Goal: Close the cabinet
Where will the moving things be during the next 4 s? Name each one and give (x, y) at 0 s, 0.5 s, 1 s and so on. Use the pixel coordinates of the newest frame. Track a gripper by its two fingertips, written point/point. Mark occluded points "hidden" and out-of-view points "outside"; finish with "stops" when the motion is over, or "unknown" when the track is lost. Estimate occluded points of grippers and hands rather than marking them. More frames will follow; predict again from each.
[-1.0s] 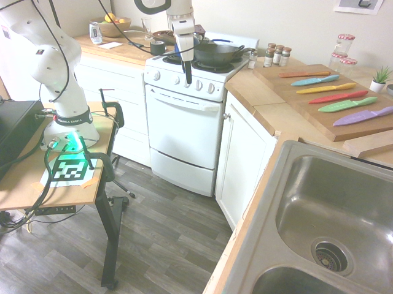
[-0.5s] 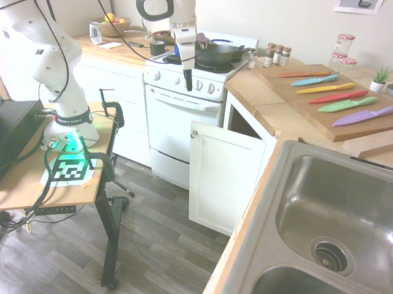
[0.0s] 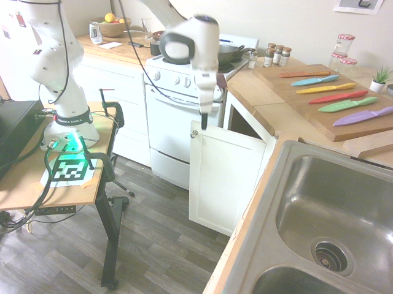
white cabinet door: (222, 178) (222, 178) (222, 178) (222, 178) (222, 178) (222, 178) (223, 178) (225, 176) (232, 171)
gripper: (204, 127)/(203, 115) (211, 151)/(209, 138) (211, 151)/(208, 139) (212, 151)/(207, 139) (212, 148)/(208, 140) (210, 143)/(209, 140) (208, 139)/(208, 139) (211, 132)/(211, 132) (221, 117)/(221, 117)

